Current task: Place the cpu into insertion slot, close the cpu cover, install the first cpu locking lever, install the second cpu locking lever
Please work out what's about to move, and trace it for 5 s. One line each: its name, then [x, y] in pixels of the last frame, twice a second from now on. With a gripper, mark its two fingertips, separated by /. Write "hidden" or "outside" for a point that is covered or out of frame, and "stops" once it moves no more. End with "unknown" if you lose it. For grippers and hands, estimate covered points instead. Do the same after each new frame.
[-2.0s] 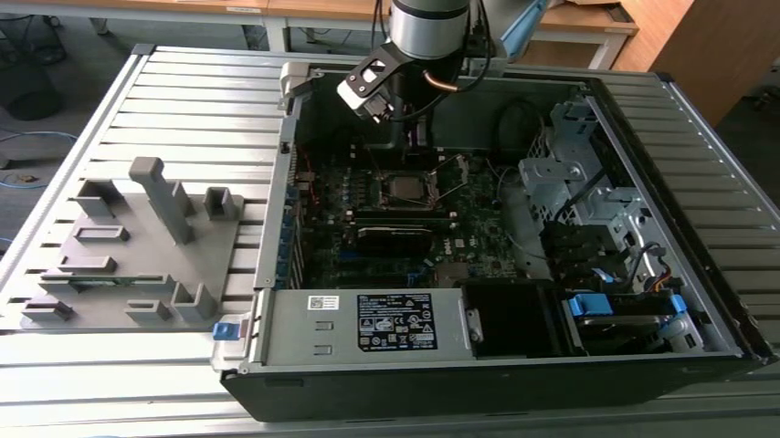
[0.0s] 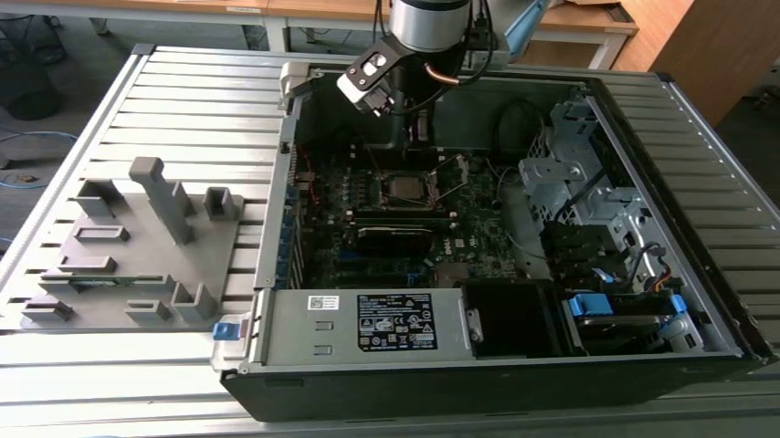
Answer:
gripper: [416, 159]/[416, 159] [417, 159]/[417, 159] [422, 159]/[421, 159] [427, 159]/[427, 159] [434, 159]/[434, 159] [441, 160]/[440, 159] [449, 160]/[449, 160] [457, 160]/[457, 160] [464, 160]/[464, 160] [471, 160]/[471, 160] [477, 160]/[477, 160]

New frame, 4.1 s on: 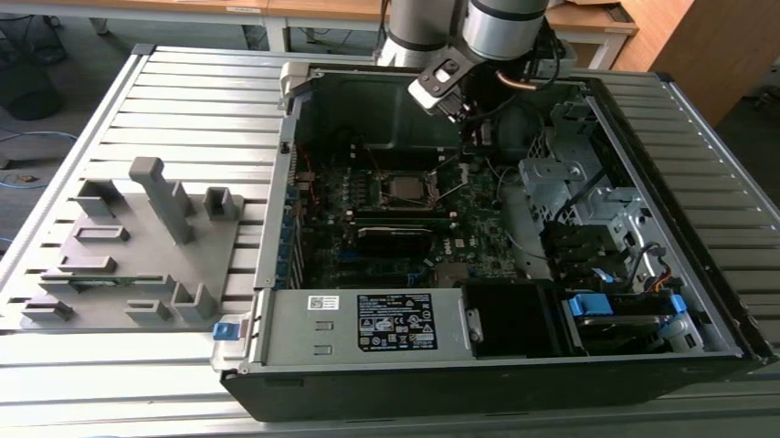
gripper: [466, 160]/[466, 160] [472, 160]/[472, 160] [478, 160]/[478, 159] [482, 160]/[482, 160] [481, 163]/[481, 163] [481, 166]/[481, 166] [481, 166]/[481, 166] [480, 166]/[480, 166] [480, 166]/[480, 166] [478, 167]/[477, 166] [469, 167]/[469, 166]

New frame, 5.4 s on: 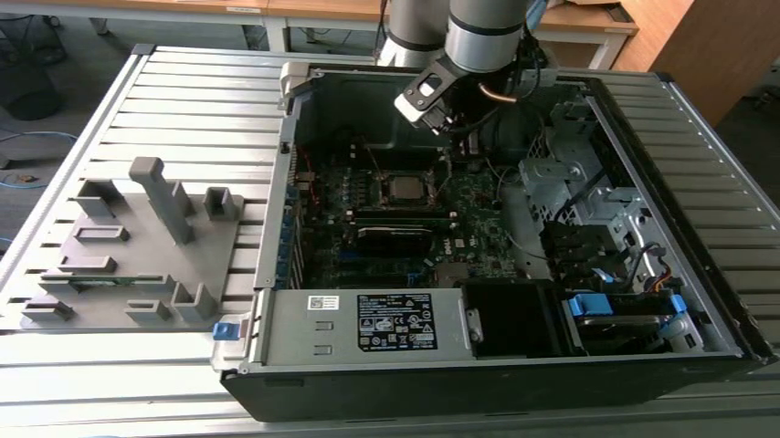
metal CPU socket cover: [440, 172] [433, 171] [422, 177] [407, 189] stops
gripper: [461, 167]/[461, 167] [450, 167]/[450, 167] [444, 168]/[444, 167] [444, 168]/[444, 167] [440, 168]/[440, 168] [437, 169]/[437, 169] [436, 169]/[436, 169] [432, 170]/[432, 169] [423, 171]/[423, 171] stops

